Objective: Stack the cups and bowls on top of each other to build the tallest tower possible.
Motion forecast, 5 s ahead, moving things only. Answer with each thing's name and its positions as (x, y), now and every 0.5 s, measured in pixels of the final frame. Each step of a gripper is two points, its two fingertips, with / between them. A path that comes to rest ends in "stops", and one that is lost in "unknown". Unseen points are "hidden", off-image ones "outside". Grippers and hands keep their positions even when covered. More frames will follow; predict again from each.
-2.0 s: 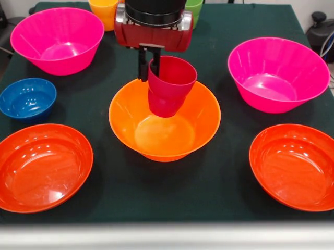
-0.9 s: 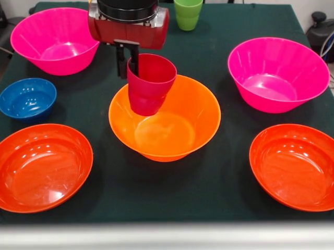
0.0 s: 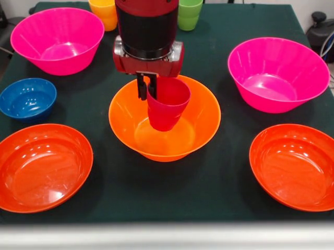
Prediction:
crimson plastic cup: (168, 103) (172, 106) (176, 109) (173, 115) (179, 116) stops
gripper: (152, 100)/(152, 100) (157, 103)/(157, 103) (165, 104)/(160, 104) (180, 107)/(158, 105) (192, 109)/(169, 107) (201, 101)/(177, 99) (161, 97)/(161, 97) (152, 95)/(152, 95) (162, 97)/(149, 95) (166, 101)/(141, 97) (163, 106)/(137, 103)

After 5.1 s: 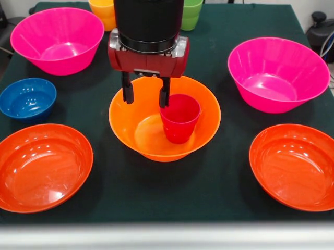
crimson plastic cup: (180, 118) (180, 118) (180, 118) (180, 118) (180, 118) (180, 118) (180, 118) (182, 117) (187, 116) stops
gripper: (163, 106)/(138, 103) (168, 105)/(142, 102) (169, 108)/(143, 105) (173, 114)/(148, 111) (179, 115)/(157, 113) (184, 113)/(163, 112) (184, 111)/(163, 110) (177, 110)/(168, 110) (172, 110)/(172, 110) stops

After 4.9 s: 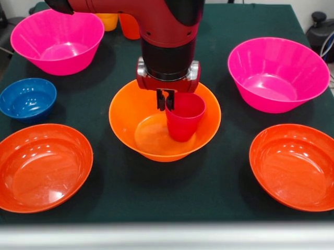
crimson plastic cup: (185, 116) (184, 116) (183, 116) (182, 116) (178, 119) (171, 121) (165, 124) stops
gripper: (169, 110)/(169, 110) (169, 110)/(169, 110) (168, 110)/(168, 110) (167, 110)/(167, 110) (162, 112)/(162, 112) (155, 115)/(155, 115) (162, 117)/(141, 114) (162, 117)/(140, 114) (152, 95)/(129, 92) (134, 86)/(109, 81) (102, 89)/(76, 84)

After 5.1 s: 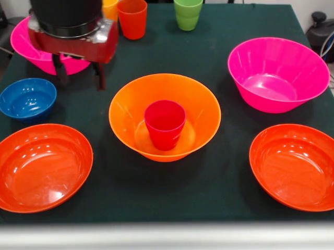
gripper: (98, 89)/(72, 85) (68, 101)/(41, 97) (73, 114)/(47, 110) (77, 117)/(52, 113) (78, 117)/(54, 114) (83, 119)/(59, 116) (81, 112)/(58, 109) (85, 106)/(62, 103) (80, 104)/(57, 101) (62, 101)/(39, 97) (57, 100)/(35, 96)

